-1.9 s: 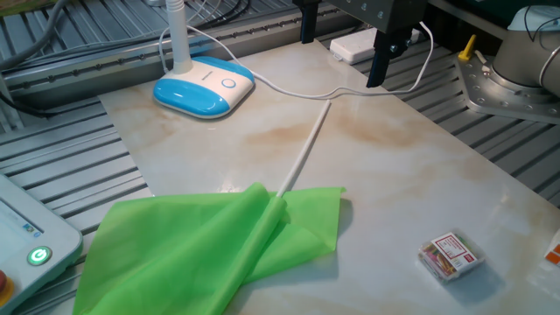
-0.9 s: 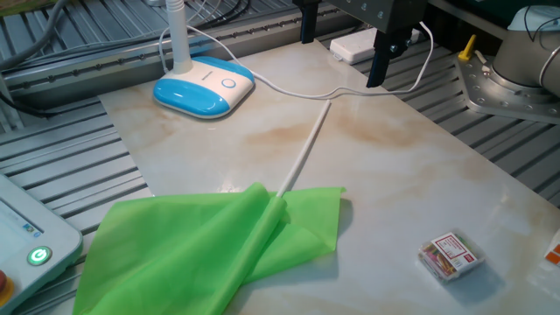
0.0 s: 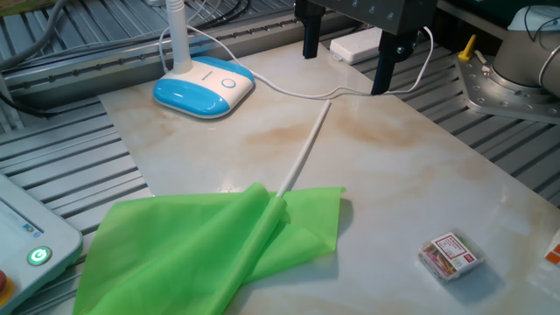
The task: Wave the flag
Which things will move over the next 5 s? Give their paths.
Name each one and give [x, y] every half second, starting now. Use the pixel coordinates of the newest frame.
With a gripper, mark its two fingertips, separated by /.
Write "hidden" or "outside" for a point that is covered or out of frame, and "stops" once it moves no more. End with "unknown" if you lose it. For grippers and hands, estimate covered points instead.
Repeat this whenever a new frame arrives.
black two-finger gripper: [310, 58]/[378, 94] [318, 65]/[374, 89] [333, 73]/[366, 83] [343, 77]/[351, 79] [337, 77]/[346, 79] [335, 83]/[345, 85] [331, 82]/[342, 83] [330, 82]/[341, 84] [330, 82]/[341, 84] [333, 80]/[343, 81] [339, 77]/[350, 78]

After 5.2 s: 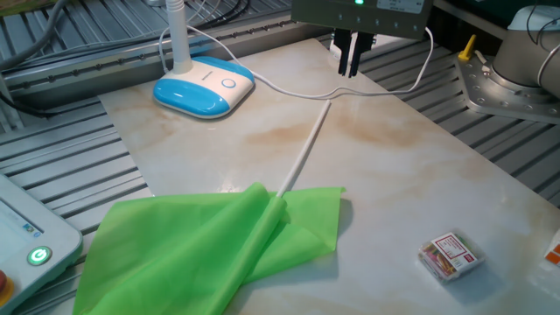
black two-finger gripper: [342, 75]/[353, 77] [339, 73]/[349, 75] [331, 79]/[341, 81] [318, 97]/[328, 99] [309, 116]/[319, 118] [302, 133]/[311, 134] [296, 150]/[305, 151] [290, 156]/[315, 162] [286, 158]/[316, 166] [284, 162]/[315, 170] [284, 164]/[314, 172]

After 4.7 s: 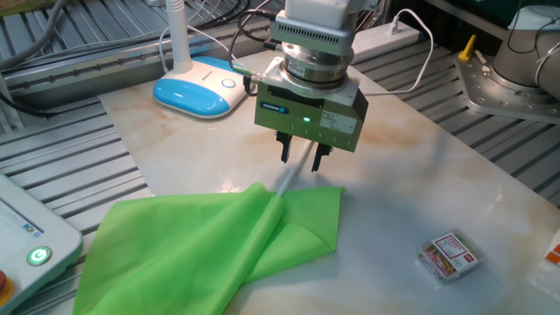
black two-finger gripper: [284, 163]/[314, 171] [284, 164]/[313, 173] [283, 166]/[313, 174] [283, 167]/[313, 176] [283, 168]/[313, 177] [287, 170]/[309, 177] [289, 171]/[306, 176] [291, 172]/[305, 176] [293, 172]/[304, 176] [294, 172]/[303, 175] [293, 168]/[303, 171]

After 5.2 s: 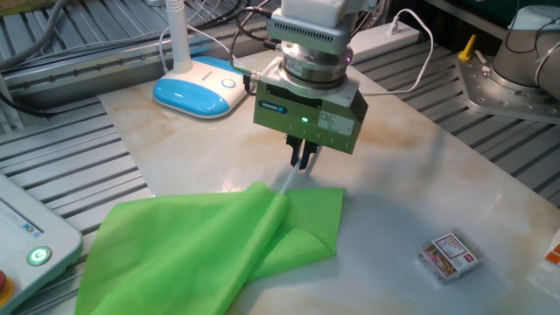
green flag with white pole: [212, 242] [211, 241] [209, 239] [211, 236] [212, 235] [213, 234] [212, 233] [210, 233] [209, 232] [209, 232] [209, 226]
black two-finger gripper: [293, 166]/[303, 169] [295, 152]/[304, 154] [298, 127]/[308, 130] [304, 104]/[314, 108] [311, 97]/[321, 100] [313, 99]/[324, 103] [304, 103]/[315, 108] [298, 104]/[310, 108] [296, 102]/[307, 108] [296, 101]/[307, 105] [302, 78]/[313, 83]

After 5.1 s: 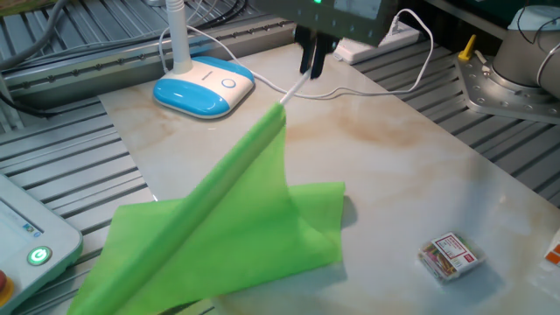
green flag with white pole: [209, 225] [217, 198] [219, 187] [213, 191] [198, 198] [185, 194] [185, 176] [180, 144] [171, 129] [162, 120] [145, 119]
black two-finger gripper: [303, 73]/[314, 79] [318, 27]/[330, 32] [328, 0]/[341, 5] [324, 2]/[337, 9] [311, 5]/[324, 12] [304, 4]/[317, 11] outside outside outside outside outside

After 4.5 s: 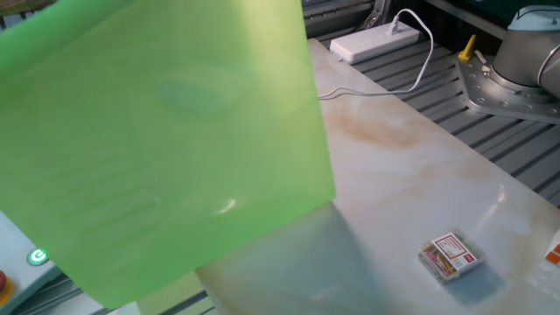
green flag with white pole: [162, 120] [145, 119] [132, 121] [142, 131] [165, 135] [155, 131] [139, 128] [133, 130] [139, 133] stops

